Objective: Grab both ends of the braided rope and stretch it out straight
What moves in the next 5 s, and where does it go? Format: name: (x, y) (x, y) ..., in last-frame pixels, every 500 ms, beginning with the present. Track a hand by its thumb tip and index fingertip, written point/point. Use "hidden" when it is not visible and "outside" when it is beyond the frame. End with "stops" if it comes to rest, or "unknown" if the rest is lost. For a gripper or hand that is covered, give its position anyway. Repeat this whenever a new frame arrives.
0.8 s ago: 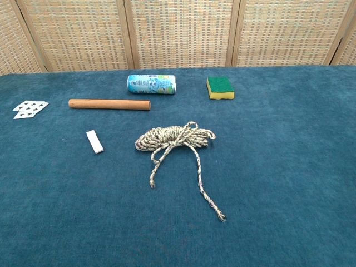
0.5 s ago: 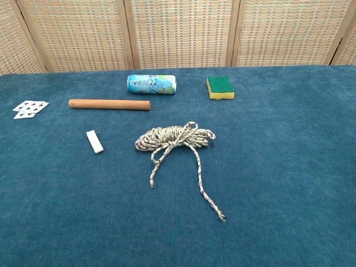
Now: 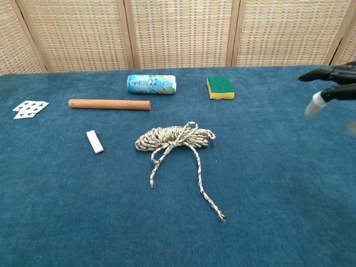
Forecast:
right robot hand: (349, 125)/(308, 116) (263, 168)/(238, 177) (234, 195)/(220, 206) (225, 206)/(214, 214) (238, 199)/(229, 206) (261, 195)/(244, 182) (260, 196)/(243, 176) (246, 194)/(239, 184) (243, 194)/(236, 185) (237, 191)/(235, 187) (237, 180)/(235, 178)

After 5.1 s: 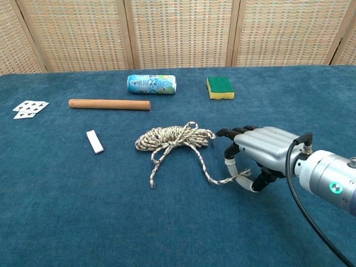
braided rope bundle: (177, 143) (178, 142) (178, 142) (178, 142) (178, 142) (178, 142) (178, 142) (178, 142) (173, 144) (171, 141) (169, 145)
left robot hand: outside (71, 170)/(104, 133) (124, 170)/(142, 154) (142, 179)/(154, 171) (145, 185)/(156, 178) (150, 186)/(160, 181) (151, 186)/(158, 184) (148, 183)/(151, 181) (99, 152)/(102, 150) (33, 137)/(36, 134) (30, 140)/(38, 125)
right robot hand: (237, 178)/(235, 176) (245, 167)/(243, 165) (246, 165)/(244, 163) (246, 165)/(244, 163) (247, 167)/(246, 165) (247, 170)/(245, 167) (248, 170)/(245, 167) (246, 168)/(245, 166) (264, 146)/(262, 144) (311, 125)/(309, 123) (321, 128)/(314, 114)

